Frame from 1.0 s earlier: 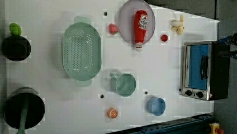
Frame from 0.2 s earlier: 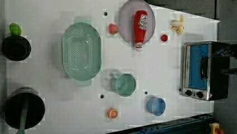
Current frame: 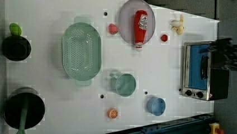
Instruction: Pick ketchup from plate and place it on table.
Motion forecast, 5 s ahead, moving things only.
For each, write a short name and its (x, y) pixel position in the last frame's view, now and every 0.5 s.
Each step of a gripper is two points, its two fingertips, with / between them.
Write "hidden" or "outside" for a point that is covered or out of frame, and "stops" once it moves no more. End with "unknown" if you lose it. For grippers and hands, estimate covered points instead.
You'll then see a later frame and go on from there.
red plush ketchup bottle: (140, 29) (140, 29) (140, 29) (140, 29) (137, 26) (137, 22) (142, 21) (151, 20) (188, 20) (179, 50) (160, 68)
black two-finger gripper: (200, 51)/(211, 67) (163, 50)/(177, 58) (150, 41)/(163, 47) (141, 36)/(153, 40) (131, 34)/(142, 36) (131, 31)/(142, 32) (138, 28)/(146, 30) (151, 25)/(158, 28) (186, 25)/(192, 29) (176, 54)/(182, 58) (158, 72)/(164, 75)

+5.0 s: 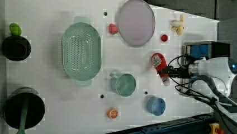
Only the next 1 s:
red plush ketchup bottle: (161, 68) (157, 69) (153, 70)
black two-finger gripper: (157, 73)/(164, 76) (159, 69)/(168, 74) (161, 65)/(172, 72)

